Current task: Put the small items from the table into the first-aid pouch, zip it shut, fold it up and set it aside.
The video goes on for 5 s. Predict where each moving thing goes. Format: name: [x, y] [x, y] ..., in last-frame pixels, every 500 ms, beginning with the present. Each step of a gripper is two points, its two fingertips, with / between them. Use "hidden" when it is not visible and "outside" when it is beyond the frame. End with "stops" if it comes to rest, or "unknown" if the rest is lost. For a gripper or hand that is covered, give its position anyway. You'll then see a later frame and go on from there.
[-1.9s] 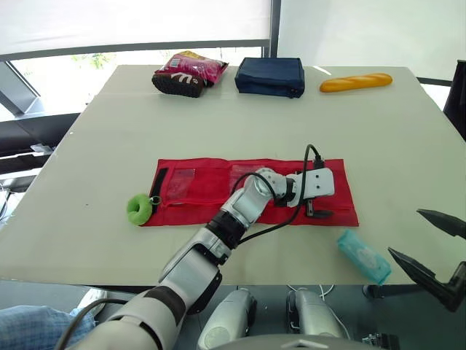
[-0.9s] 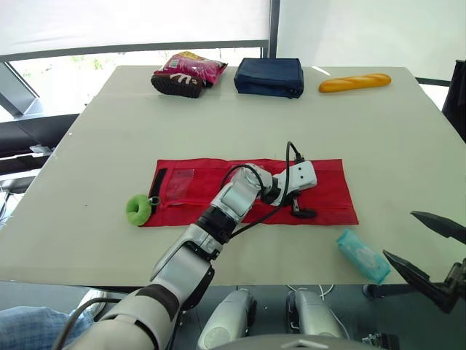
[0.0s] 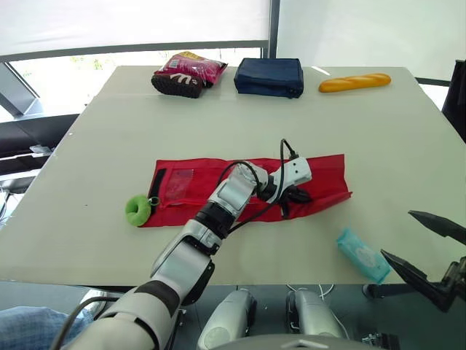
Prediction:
red first-aid pouch: [246, 190] [242, 188] [241, 188] [241, 188] [241, 186] [243, 181] [244, 180] [245, 180] [247, 180] [251, 182] [254, 184]
teal wipes packet: [363, 256] [363, 256] [363, 256] [363, 256] [363, 256] [363, 256] [363, 256] [364, 254] [362, 246] [346, 220] [332, 201]
left gripper: [309, 195]/[312, 200] [307, 192]/[309, 195] [305, 192]/[307, 195] [304, 191]/[306, 195] [303, 185]/[305, 188] [305, 172]/[306, 175] [305, 171]/[306, 174] [306, 171]/[307, 174] [308, 171]/[310, 175] [314, 175]/[315, 179] [320, 181]/[321, 185]
right gripper: [408, 212]/[380, 249] [403, 209]/[376, 246] [403, 209]/[376, 246] [401, 211]/[374, 248] [399, 214]/[372, 250] [401, 217]/[372, 251] [403, 236]/[377, 268] [393, 254]/[376, 275] [375, 256]/[369, 263] [358, 228]/[353, 234] [341, 206]/[337, 212]

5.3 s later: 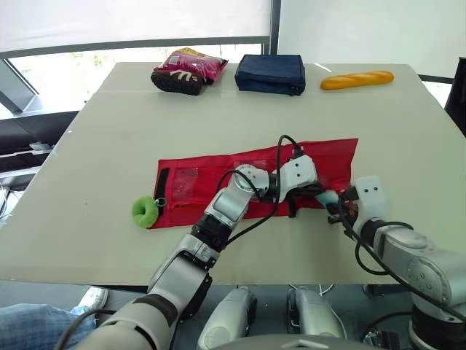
red first-aid pouch: [255, 184] [258, 191] [270, 197] [276, 202] [278, 202] [277, 202] [302, 203] [341, 203] [346, 205] [348, 205] [349, 207]
teal wipes packet: [325, 196] hidden hidden [343, 194] [345, 196] [347, 197] [372, 203] [412, 213] [419, 217] [421, 218] hidden
green plush ring zipper pull: [145, 211] [149, 215] [159, 223] [163, 230] [165, 229] [165, 229] [186, 224] [222, 216] [227, 214] [229, 214] [232, 215]
left gripper: [324, 187]/[325, 191] [332, 190]/[333, 193] [335, 189]/[336, 193] [336, 189]/[337, 193] [332, 186]/[334, 202] [301, 173]/[304, 206] [256, 169]/[262, 201] [242, 175]/[247, 209] [235, 174]/[240, 210] [227, 170]/[235, 197] [237, 178]/[251, 194]
right gripper: [331, 199]/[328, 205] [325, 191]/[323, 197] [335, 197]/[322, 207] [353, 200]/[325, 217] [389, 201]/[362, 211] [386, 208]/[370, 210] [400, 214]/[396, 216] [439, 226]/[436, 229] [444, 231]/[441, 233] [393, 204]/[381, 229] [361, 189]/[343, 231]

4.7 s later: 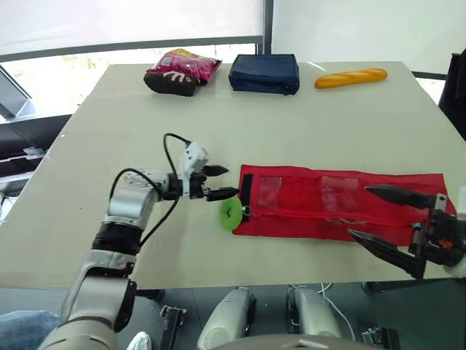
red first-aid pouch: [349, 206] [349, 208] [347, 203] [346, 199] [348, 200] [348, 198] [347, 197] [344, 195] stops
teal wipes packet: [423, 219] hidden hidden [419, 215] [419, 213] [419, 212] [418, 210] [416, 208] stops
green plush ring zipper pull: [231, 214] [232, 216] [236, 214] [240, 212] [245, 210] [246, 209] [248, 205] [257, 196] [262, 209] stops
left gripper: [229, 170]/[240, 191] [242, 184]/[258, 196] [251, 187]/[259, 193] [259, 190]/[262, 189] [262, 187]/[265, 187] [262, 187]/[264, 186] [260, 186]/[263, 185] [256, 187]/[259, 186] stops
right gripper: [365, 188]/[348, 230] [359, 189]/[340, 232] [332, 188]/[314, 229] [299, 190]/[283, 229] [250, 197]/[244, 233] [253, 204]/[249, 223] [260, 208]/[258, 213] [281, 199]/[279, 205] [282, 194]/[274, 210] [272, 192]/[258, 221] [266, 202]/[253, 220]

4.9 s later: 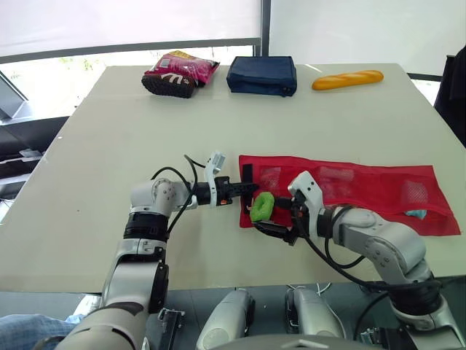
red first-aid pouch: [343, 195] [343, 195] [341, 198] [336, 200] [329, 201] [326, 201] [316, 199] [286, 193] [273, 190] stops
green plush ring zipper pull: [262, 208] [262, 201] [289, 203] [341, 208] [410, 213] [451, 217] hidden [422, 212] [409, 212] [407, 211] [403, 209]
left gripper: [257, 187]/[260, 187] [256, 188]/[259, 187] [253, 195]/[256, 195] [247, 199]/[250, 198] [241, 200]/[244, 200] [237, 201]/[240, 200] [227, 198]/[230, 197] [198, 186]/[202, 188] [170, 160]/[181, 175] [200, 159]/[201, 188] [238, 163]/[228, 206]
right gripper: [268, 200]/[252, 222] [261, 209]/[258, 211] [287, 211]/[285, 214] [339, 215]/[337, 218] [407, 220]/[405, 223] [449, 223]/[446, 226] outside [431, 208]/[402, 214] [400, 220]/[371, 225] [389, 216]/[363, 215] [380, 210]/[355, 205]

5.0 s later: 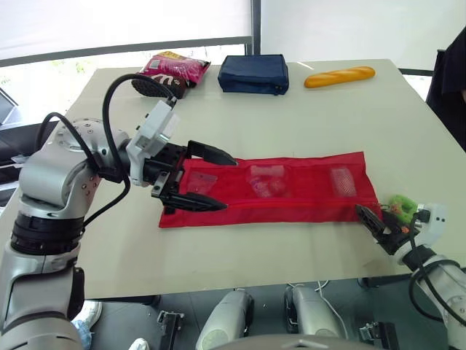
red first-aid pouch: [269, 190] [276, 187] [273, 184] [264, 183] [255, 182] [262, 178] [261, 179] [259, 182] [263, 182] [266, 182] [282, 187]
green plush ring zipper pull: [403, 209] [395, 199] [361, 192] [312, 186] [263, 181] [267, 167] [299, 170] [304, 183] [305, 191] [305, 198] [320, 208]
left gripper: [238, 163]/[228, 206] [239, 160]/[229, 203] [237, 157]/[228, 200] [235, 155]/[227, 197] [233, 152]/[225, 195] [226, 158]/[219, 201] [223, 160]/[215, 203] [222, 160]/[215, 204] [224, 159]/[217, 203] [226, 157]/[218, 201] [230, 160]/[221, 204]
right gripper: [380, 210]/[355, 205] [379, 196]/[369, 196] [357, 196]/[351, 204] [322, 204]/[313, 225] [287, 212]/[275, 245] [304, 159]/[288, 184] [324, 141]/[308, 160] [337, 141]/[317, 152] [332, 163]/[319, 170] [327, 185]/[321, 189] [346, 199]/[329, 205]

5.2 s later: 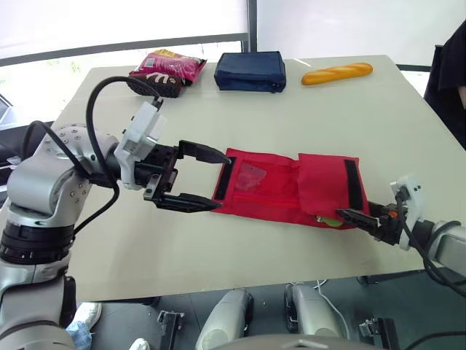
red first-aid pouch: [293, 190] [293, 190] [296, 191] [299, 192] [301, 192] [291, 190] [280, 188] [269, 186] [279, 189] [288, 193] [295, 195]
green plush ring zipper pull: [330, 212] [331, 214] [334, 215] [338, 217] [342, 218] [326, 219] [310, 220] [293, 221] hidden hidden hidden
left gripper: [232, 162]/[223, 206] [214, 161]/[227, 190] [218, 173]/[228, 193] [223, 185]/[230, 196] [227, 197]/[231, 199] [229, 184]/[232, 188] [231, 172]/[234, 177] [233, 160]/[235, 166] [259, 174]/[261, 179] [285, 188]/[286, 193] [306, 200]/[307, 203]
right gripper: [360, 203]/[335, 211] [388, 187]/[373, 217] [382, 179]/[366, 211] [375, 170]/[359, 205] [368, 161]/[352, 199] [341, 171]/[329, 197] [315, 181]/[307, 196] [288, 191]/[285, 194] [313, 190]/[310, 193] [338, 189]/[336, 192] [358, 189]/[356, 192]

